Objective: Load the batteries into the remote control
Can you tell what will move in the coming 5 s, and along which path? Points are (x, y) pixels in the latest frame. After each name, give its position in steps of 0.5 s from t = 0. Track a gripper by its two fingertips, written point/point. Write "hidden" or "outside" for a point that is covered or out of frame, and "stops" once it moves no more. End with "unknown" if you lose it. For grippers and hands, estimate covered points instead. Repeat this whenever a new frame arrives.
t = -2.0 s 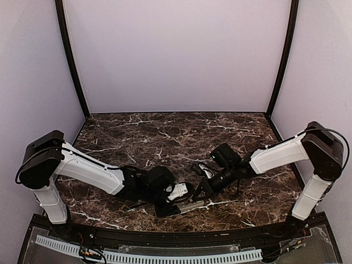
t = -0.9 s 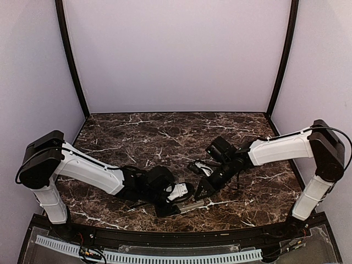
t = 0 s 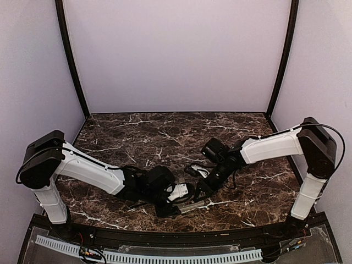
robot's left gripper: (177, 202)/(180, 214) (177, 201)/(181, 217) (183, 198)/(186, 211) (185, 200)/(186, 209) (186, 204)/(187, 213) (188, 204)/(188, 213) (190, 203)/(190, 212) (179, 191)/(179, 209) (173, 198)/(174, 213) (175, 204)/(179, 216) (174, 204)/(181, 216)

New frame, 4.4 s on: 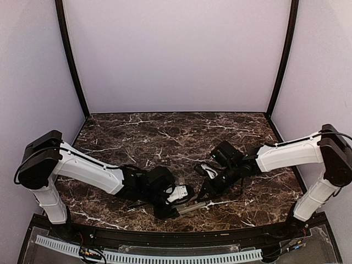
robot's left gripper: (175, 204)/(178, 216) (174, 204)/(180, 216) (173, 204)/(179, 217) (168, 198)/(175, 211) (171, 199)/(178, 212) (173, 201)/(177, 219) (175, 203)/(178, 220) (176, 203)/(179, 219) (182, 200)/(185, 216) (189, 202)/(191, 214) (189, 202)/(191, 212)
robot's right gripper: (198, 200)/(199, 200) (196, 196)/(197, 196) (199, 197)/(200, 197) (200, 194)/(201, 193) (199, 194)/(200, 194) (195, 194)/(196, 194) (194, 197)/(195, 197) (195, 199)/(196, 199) stops

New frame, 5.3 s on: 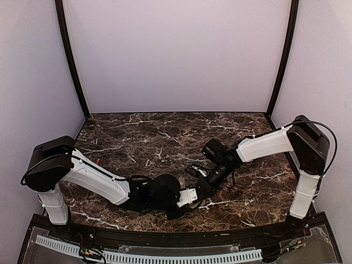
robot's right gripper: (194, 201)/(194, 201) (195, 203)/(196, 203) (194, 201)/(195, 201) (196, 200)/(197, 199) (197, 199)/(197, 199) (196, 200)/(196, 200) (196, 200)/(196, 200) (196, 201)/(197, 201) (197, 201)/(199, 200) (196, 196)/(200, 196) (198, 196)/(202, 196)

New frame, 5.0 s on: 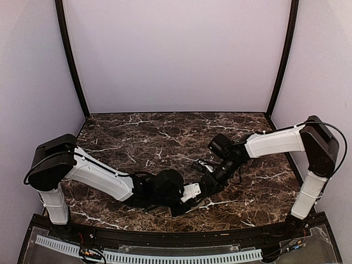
robot's left gripper: (196, 204)/(196, 205) (195, 203)/(196, 205) (196, 204)/(196, 205) (195, 204)/(196, 205) (195, 204)/(196, 205) (190, 201)/(193, 212) (179, 195)/(183, 214) (177, 203)/(179, 217) stops
robot's right gripper: (198, 197)/(202, 197) (200, 200)/(201, 200) (200, 200)/(202, 201) (199, 200)/(201, 200) (199, 201)/(200, 202) (199, 201)/(200, 201) (199, 201)/(200, 201) (197, 202)/(198, 202) (196, 205)/(196, 205) stops

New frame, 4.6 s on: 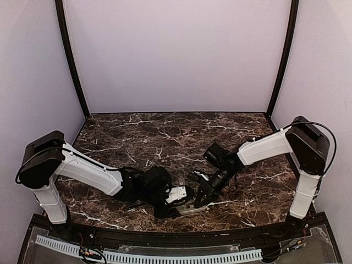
robot's left gripper: (178, 205)/(180, 216) (180, 202)/(182, 217) (191, 203)/(192, 213) (192, 205)/(193, 210) stops
robot's right gripper: (195, 207)/(196, 207) (195, 206)/(196, 207) (195, 206)/(196, 206) (195, 206)/(196, 206) (196, 206)/(197, 207) (195, 206)/(198, 207) (196, 190)/(199, 190) (200, 196)/(202, 196) (197, 203)/(198, 203) stops

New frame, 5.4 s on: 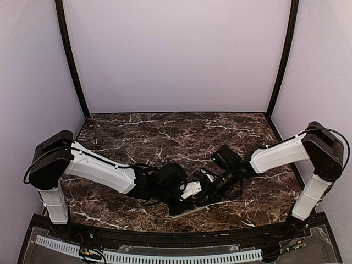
robot's left gripper: (192, 207)/(193, 208) (193, 206)/(193, 208) (191, 205)/(192, 209) (190, 205)/(191, 208) (186, 202)/(187, 206) (185, 202)/(186, 206) (186, 195)/(188, 201) (155, 182)/(164, 191) (157, 185)/(166, 194) stops
robot's right gripper: (197, 205)/(197, 205) (197, 205)/(197, 205) (197, 205)/(197, 205) (197, 205)/(197, 205) (196, 204)/(197, 204) (196, 203)/(197, 203) (192, 195)/(194, 194) (193, 213)/(190, 200) (189, 216)/(185, 203) (191, 216)/(188, 206) (188, 213)/(187, 208)

